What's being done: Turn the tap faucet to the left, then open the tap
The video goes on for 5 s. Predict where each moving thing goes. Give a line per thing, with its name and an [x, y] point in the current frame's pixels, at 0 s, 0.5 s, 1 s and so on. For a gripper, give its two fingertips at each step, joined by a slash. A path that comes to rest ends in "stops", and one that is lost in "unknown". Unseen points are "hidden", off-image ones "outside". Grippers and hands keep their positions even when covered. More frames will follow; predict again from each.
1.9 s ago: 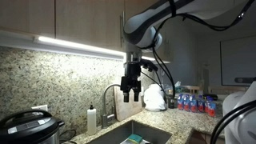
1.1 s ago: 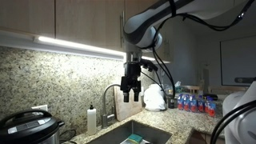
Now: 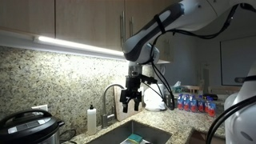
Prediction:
gripper: [136, 111]/[126, 113] [147, 120]/[135, 118] [157, 106]/[147, 106] [160, 104]/[149, 105] [166, 94]/[156, 97] [160, 90]/[153, 93] [155, 94]/[150, 98] [151, 95]/[147, 100] [149, 93]/[145, 98] [139, 98]/[136, 104] [137, 96]/[138, 102]

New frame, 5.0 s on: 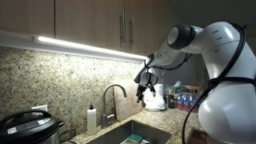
gripper: [137, 96]/[138, 102] [131, 97]/[133, 103] [128, 95]/[130, 102] [125, 93]/[128, 100] [125, 93]/[128, 100] [125, 94]/[128, 102] [123, 95]/[128, 103] [123, 97]/[128, 105] [126, 101]/[130, 110] [127, 98]/[129, 107] [127, 93]/[128, 101]

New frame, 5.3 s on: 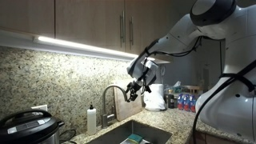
curved metal faucet spout: [114, 104] [114, 104] [114, 104] [113, 104] [111, 104] [109, 104] [107, 104] [104, 104] stops
gripper: [126, 93]/[128, 101] [124, 94]/[127, 101] [129, 94]/[132, 101] [128, 94]/[131, 102] [128, 96]/[131, 103] [114, 97]/[118, 104] [111, 97]/[116, 105] [107, 99]/[112, 107] [106, 100]/[112, 108] [121, 97]/[125, 103] [129, 103]/[133, 109]

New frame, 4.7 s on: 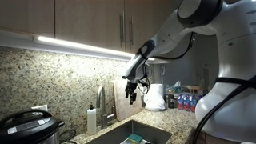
gripper: [127, 98]/[131, 104] [128, 107]/[131, 113] [126, 108]/[129, 113] [124, 110]/[128, 115] [119, 110]/[124, 114] [116, 111]/[121, 115] [114, 110]/[120, 115] [113, 110]/[118, 116] [112, 110]/[117, 116] [116, 108]/[117, 116] [116, 106]/[118, 114]

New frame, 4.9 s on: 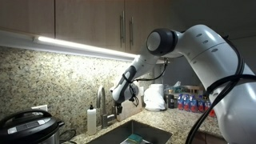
gripper: [116, 106]/[118, 114] [114, 106]/[117, 114] [113, 107]/[115, 115] [114, 107]/[116, 115] [113, 108]/[115, 115] [113, 108]/[115, 115] [113, 108]/[114, 115] [113, 108]/[115, 115] [111, 107]/[114, 115] [111, 106]/[113, 113] [113, 107]/[116, 115]

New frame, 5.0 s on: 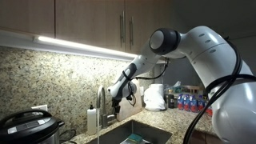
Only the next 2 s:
gripper: [113, 107]/[116, 115] [124, 108]/[127, 115] [137, 109]/[139, 115] [148, 104]/[146, 108] [150, 101]/[145, 104]

